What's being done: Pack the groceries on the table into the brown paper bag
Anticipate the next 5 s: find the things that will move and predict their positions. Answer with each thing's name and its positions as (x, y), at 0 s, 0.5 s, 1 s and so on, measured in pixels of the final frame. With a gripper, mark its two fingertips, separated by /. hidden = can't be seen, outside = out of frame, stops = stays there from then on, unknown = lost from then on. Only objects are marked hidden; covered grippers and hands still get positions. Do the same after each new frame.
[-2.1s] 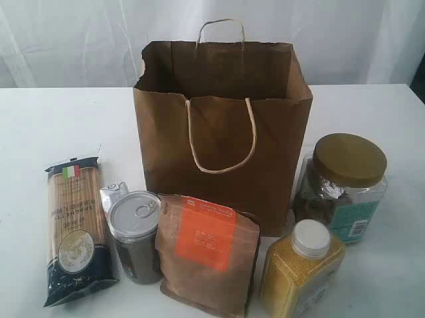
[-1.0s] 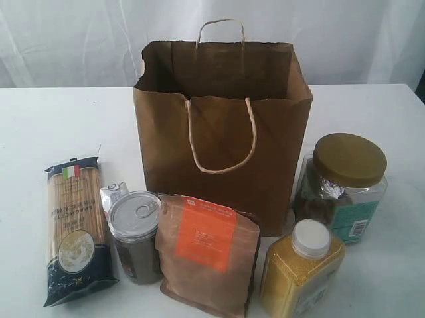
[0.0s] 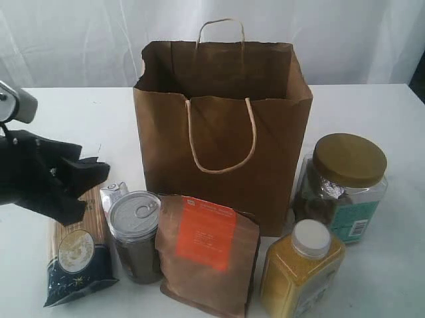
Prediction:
robot's left gripper: (88, 152)/(119, 170) (110, 159)/(142, 173) (106, 159)/(140, 169) (105, 214)/(141, 243) (105, 223)/(143, 266) (92, 244)/(137, 282) (99, 228)/(146, 255) (106, 228)/(159, 258) (114, 226)/(166, 256) (123, 223)/(174, 251) (128, 229)/(169, 253)

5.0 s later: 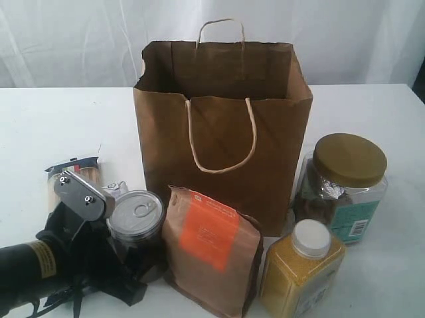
dark can with silver pull-tab lid: (139, 236) (118, 232) (88, 142) (104, 64) (117, 25) (142, 24) (172, 36) (175, 35) (173, 40) (172, 44) (171, 50)
robot's left gripper: (128, 229)/(169, 253) (103, 219)/(147, 246) (65, 132)/(115, 158) (81, 34)/(138, 66) outside/(138, 18) outside/(182, 32) (148, 14)/(201, 45) (157, 24)/(208, 46) (153, 36)/(205, 51) (152, 38)/(204, 53) (149, 35)/(209, 46)

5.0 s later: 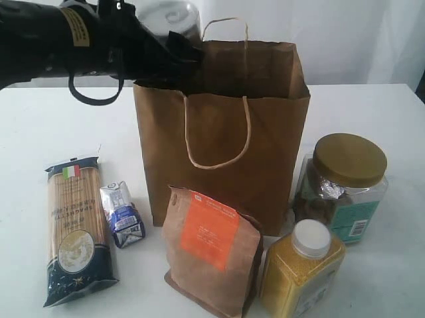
brown paper bag with handles: (222, 134) (213, 132) (209, 131) stops
robot's left gripper: (149, 35)/(209, 46) (139, 9)/(206, 16) (75, 4)/(148, 17) outside/(32, 104) (44, 199)/(58, 204) (47, 216)/(60, 222) (43, 250)/(56, 257) (36, 250)/(48, 259) (8, 293)/(18, 307) (8, 308)/outside (8, 308)/outside

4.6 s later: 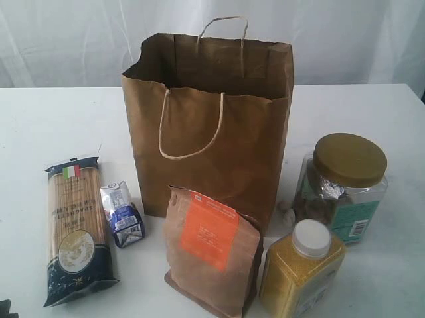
robot's right gripper: outside outside outside outside (412, 176)/outside (394, 227)/(394, 166) (347, 227)/(333, 163) (328, 277)/(313, 207) (342, 242)/(358, 185) (339, 276)/(328, 213) (331, 280)/(299, 211)

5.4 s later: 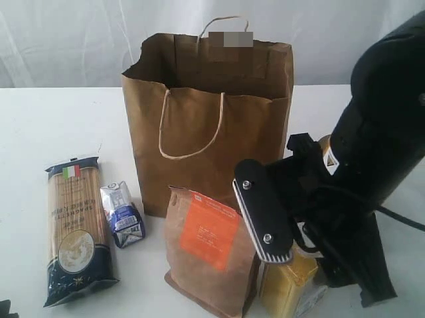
yellow grain bottle with white cap: (302, 274) (297, 272) (318, 232) (346, 183) (356, 133) (340, 82) (323, 31) (297, 5) (257, 16) (242, 38) (252, 61)
robot's right gripper: (324, 279)/(295, 213) (308, 286)/(285, 225) (303, 284)/(296, 237) (324, 225)/(347, 179) (370, 56)/(418, 20) outside outside outside outside outside (223, 33)/(263, 18)

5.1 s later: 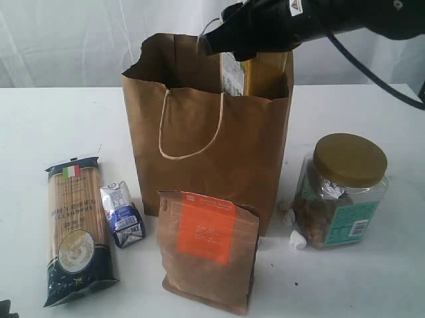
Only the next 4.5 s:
yellow grain bottle with white cap: (254, 66) (253, 82) (252, 99) (252, 99) (251, 109) hidden hidden hidden hidden hidden
robot's right gripper: (225, 36)/(264, 21) (226, 56)/(263, 41) (229, 75)/(266, 60) (229, 75)/(266, 60) (229, 76)/(267, 60) (223, 67)/(266, 49) (247, 37)/(297, 16) (347, 25)/(411, 4) (344, 142)/outside (333, 160)/(414, 154)

